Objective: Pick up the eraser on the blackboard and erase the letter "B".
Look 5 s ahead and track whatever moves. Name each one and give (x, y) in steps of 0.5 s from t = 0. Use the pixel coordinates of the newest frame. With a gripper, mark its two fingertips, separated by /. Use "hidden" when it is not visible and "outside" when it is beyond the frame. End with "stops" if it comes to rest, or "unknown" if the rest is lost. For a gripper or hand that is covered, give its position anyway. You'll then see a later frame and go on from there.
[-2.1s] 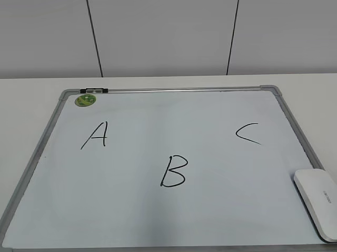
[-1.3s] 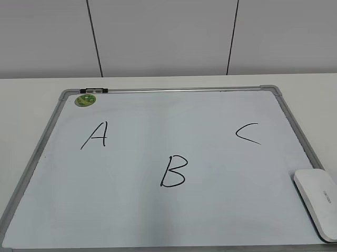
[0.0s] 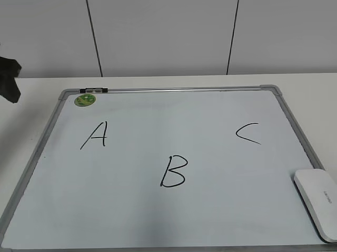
left gripper: (0, 102)/(15, 102) (8, 124)/(28, 124) (16, 142)/(40, 143) (22, 149)/(43, 150) (32, 149)/(41, 149) (34, 149)/(41, 149) stops

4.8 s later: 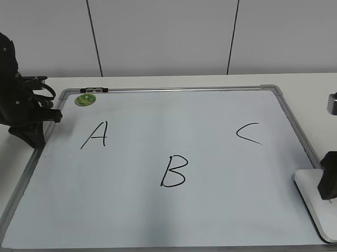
white eraser: (321, 205) (321, 205) (321, 205) (322, 205) (281, 183) (240, 160) (209, 157) (200, 162) (173, 180) (175, 179) (205, 162)
right gripper: (324, 199)/(336, 195) (318, 203)/(336, 199) (312, 208)/(336, 204) (307, 212)/(336, 208) (266, 189)/(297, 182) (224, 166)/(255, 155) (193, 165)/(222, 152) (185, 169)/(214, 156) (156, 189)/(185, 171) (159, 188)/(188, 170) (188, 169)/(220, 153)

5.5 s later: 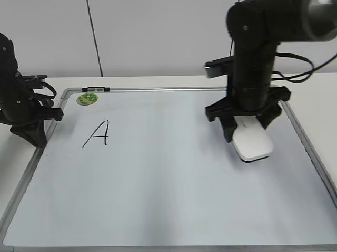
white eraser: (248, 138) (286, 149) (311, 156) (308, 156) (306, 156) stops
left gripper: (37, 148)/(44, 146) (37, 148)/(44, 146) (37, 148)/(44, 146) (37, 148)/(44, 146) (37, 148)/(44, 146) (34, 145)/(44, 144) (30, 141)/(44, 140) (17, 132)/(33, 131) (5, 122)/(19, 121) outside outside
right gripper: (229, 141)/(264, 129) (267, 151)/(305, 143) (292, 159)/(332, 155) (290, 160)/(328, 156) (288, 161)/(325, 157) (286, 148)/(323, 146) (286, 131)/(322, 130) (289, 124)/(325, 124) (293, 122)/(330, 120) (298, 120)/(335, 117) (309, 129)/(336, 126)

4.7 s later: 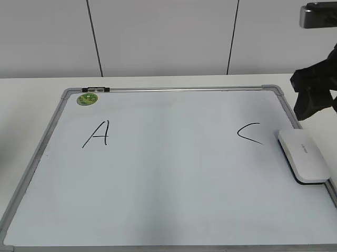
right gripper: (299, 120)/(336, 117) (316, 135)/(336, 132) outside outside outside outside outside outside outside outside outside

